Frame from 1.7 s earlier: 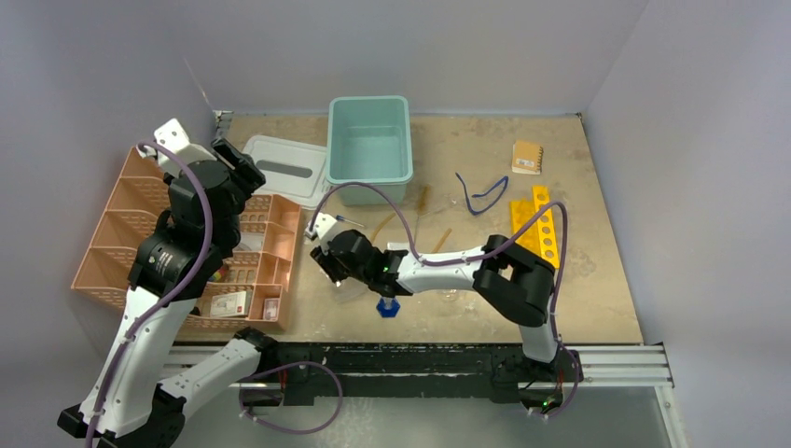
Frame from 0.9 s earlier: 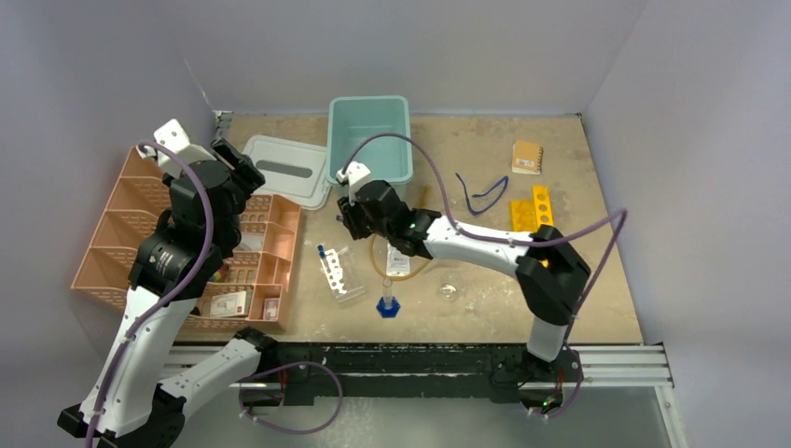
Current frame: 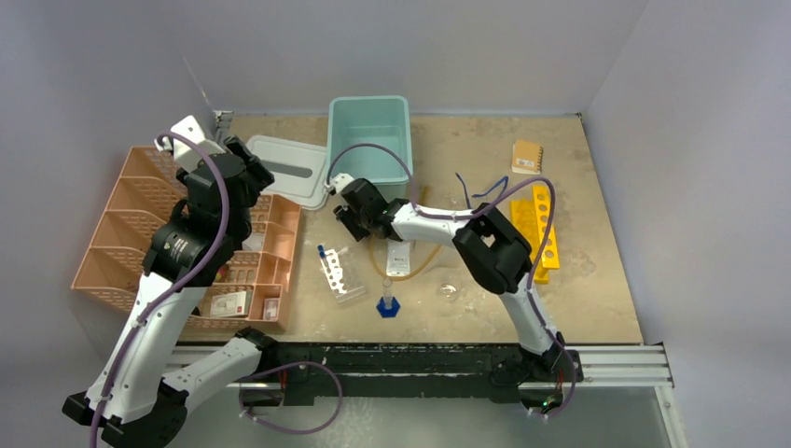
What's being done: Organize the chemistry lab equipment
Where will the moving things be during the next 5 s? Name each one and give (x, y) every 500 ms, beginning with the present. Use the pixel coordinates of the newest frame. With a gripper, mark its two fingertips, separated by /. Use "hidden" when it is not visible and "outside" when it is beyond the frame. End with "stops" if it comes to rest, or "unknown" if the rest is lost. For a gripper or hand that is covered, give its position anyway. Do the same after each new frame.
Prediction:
blue-capped test tube: hidden hidden hidden (340, 194) (337, 167) (340, 165) (344, 167) (352, 185) (357, 191) (364, 192) (368, 192)
robot's left gripper: (229, 174)/(255, 158) (231, 176)/(257, 160) (236, 182)/(261, 166) (244, 185)/(269, 168) (316, 183)/(336, 175) (347, 177)/(351, 175) (352, 178)/(355, 177) (353, 194)/(356, 197) (358, 200)/(361, 203) (345, 192)/(359, 202) (246, 169)/(270, 161)
robot's right gripper: (353, 229)/(362, 221) (348, 226)/(353, 221) (344, 220)/(345, 220) (338, 198)/(338, 198) (332, 154)/(332, 154) (337, 157)/(337, 157) (339, 158)/(344, 159) (354, 162)/(370, 161) (359, 181)/(366, 181) (364, 178)/(367, 177) (350, 202)/(353, 200)

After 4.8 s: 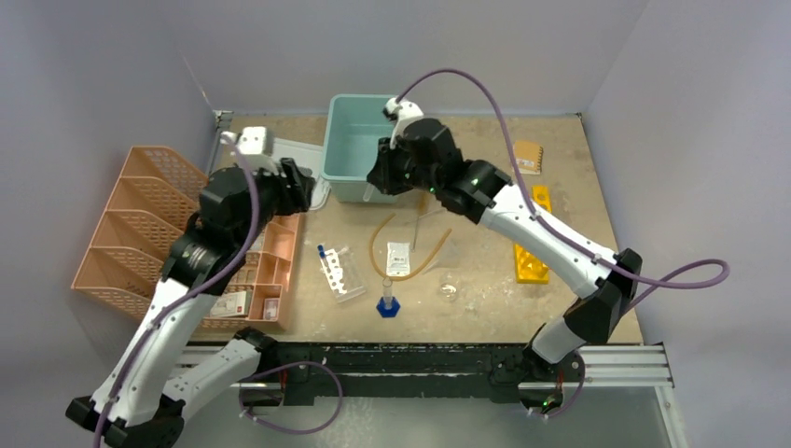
blue-capped test tube: (368, 192) hidden hidden hidden hidden hidden hidden hidden hidden (326, 264) hidden
robot's left gripper: (289, 178)/(312, 178) (185, 159)/(211, 140) (185, 184)/(213, 166) (190, 192)/(218, 175) (194, 196)/(222, 180) (193, 199)/(221, 182) (194, 200)/(222, 183) (193, 200)/(222, 184) (189, 203)/(218, 186) (208, 211)/(236, 195) (297, 206)/(315, 199)
robot's right gripper: (369, 178)/(371, 177) (330, 241)/(333, 240) (324, 256)/(326, 254) (321, 261)/(324, 259) (321, 260)/(323, 258) (323, 263)/(325, 261) (322, 267)/(327, 263) (310, 273)/(329, 259) (317, 261)/(340, 248) (351, 228)/(376, 221) (410, 221)/(426, 219)

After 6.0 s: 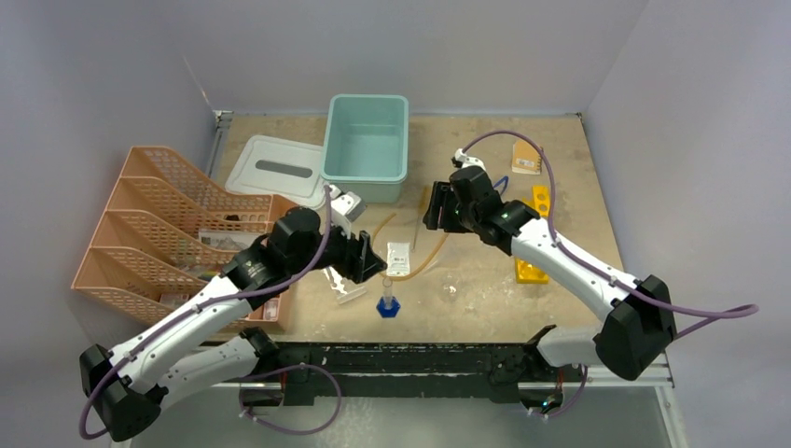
graduated cylinder with blue base: (388, 298) (388, 298) (388, 298) (391, 290) (398, 263) (397, 236) (395, 217) (399, 205) (391, 174) (383, 144) (379, 147)
robot's left gripper: (371, 252)/(387, 265) (384, 283)/(394, 300) (388, 285)/(394, 296) (392, 284)/(396, 291) (390, 233)/(395, 238) (390, 210)/(394, 215) (394, 187)/(397, 192) (393, 181)/(395, 186) (388, 164)/(396, 174) (276, 109)/(319, 110) (281, 154)/(318, 146)
robot's right gripper: (425, 219)/(446, 220) (429, 211)/(449, 215) (426, 209)/(445, 213) (424, 213)/(443, 216) (409, 223)/(421, 214) (399, 223)/(409, 206) (393, 217)/(402, 200) (389, 210)/(394, 200) (387, 202)/(389, 198) (380, 158)/(385, 156) (361, 127)/(366, 127)

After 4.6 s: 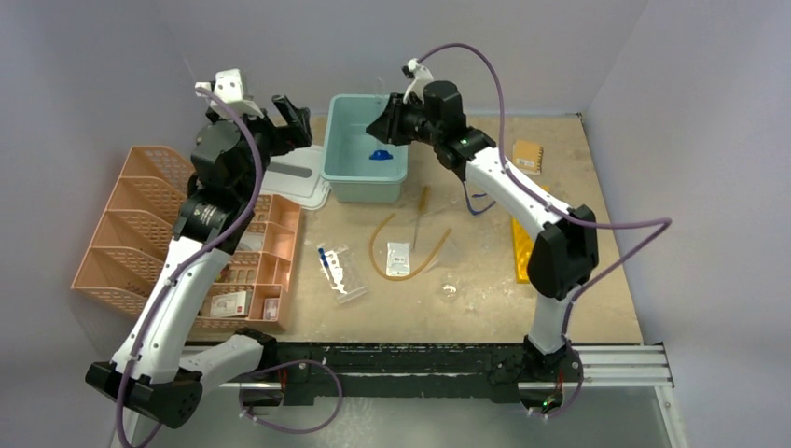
graduated cylinder with blue base: (381, 136) (379, 150) (390, 160) (405, 167) (379, 166) hidden (367, 178) stops
robot's left gripper: (266, 115)/(308, 109) (284, 167)/(320, 157) (301, 184)/(335, 175) (308, 187)/(341, 180) (299, 183)/(332, 175) (293, 184)/(326, 175) (291, 186)/(324, 177) (291, 176)/(324, 166) (301, 170)/(333, 160) (306, 170)/(337, 160) (307, 174)/(338, 165)
robot's right gripper: (369, 130)/(374, 129) (366, 143)/(371, 143) (386, 152)/(392, 153) (405, 158)/(411, 158) (370, 152)/(376, 152) (359, 171)/(365, 171) (350, 172)/(364, 171) (369, 115)/(387, 113) (428, 195)/(449, 193) (438, 236)/(452, 235) (444, 241)/(444, 241)

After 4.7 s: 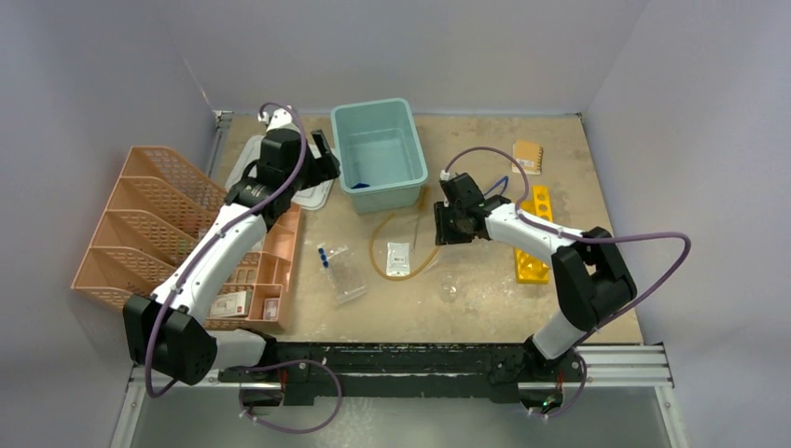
clear plastic funnel: (446, 256) (443, 244) (427, 198) (396, 147) (388, 130) (384, 123) (375, 118) (377, 131) (382, 141) (385, 145) (387, 147)
robot's left gripper: (306, 171)/(337, 162) (311, 173)/(341, 163) (338, 166)/(360, 155) (365, 165)/(380, 156) (371, 155)/(379, 147) (371, 140)/(376, 136) (366, 133)/(367, 131) (367, 137)/(369, 136) (382, 150)/(384, 149) (383, 141)/(397, 139) (369, 108)/(388, 105)
robot's right gripper: (437, 242)/(448, 241) (448, 236)/(448, 236) (431, 173)/(431, 173) (393, 132)/(393, 132) (390, 116)/(390, 116) (386, 112)/(386, 112) (387, 117)/(399, 118) (438, 133)/(459, 134) (453, 156)/(475, 158) (460, 166)/(483, 167) (445, 195)/(479, 190)

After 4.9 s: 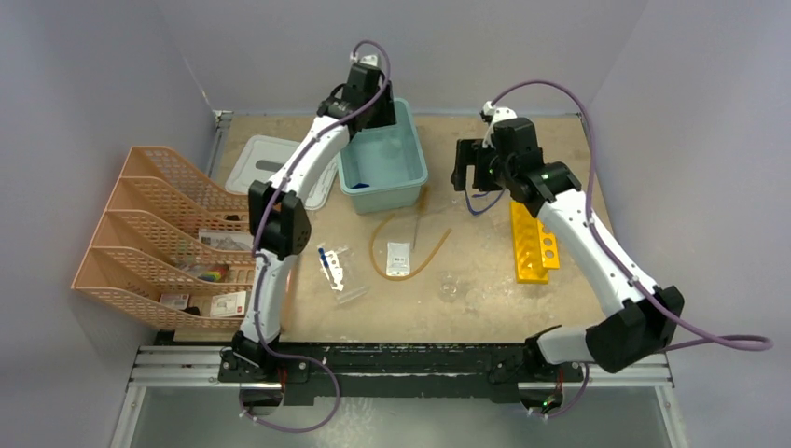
small glass flask: (450, 290) (450, 290) (450, 288) (451, 287) (441, 245) (418, 163) (392, 161) (391, 172) stops
robot's left gripper: (376, 120)/(394, 118) (334, 119)/(359, 115) (311, 164)/(337, 157) (315, 169)/(340, 162) (312, 169)/(338, 161) (315, 166)/(340, 158) (306, 166)/(330, 158) (299, 161)/(324, 155) (301, 162)/(327, 157) (305, 162)/(331, 156) (313, 149)/(339, 144)
robot's right gripper: (452, 179)/(485, 176) (432, 276)/(464, 265) (435, 284)/(463, 281) (439, 283)/(464, 283) (438, 266)/(459, 265) (409, 144)/(432, 142) (381, 158)/(399, 151) (386, 174)/(402, 166) (383, 165)/(406, 153) (375, 132)/(400, 123) (451, 125)/(476, 128)

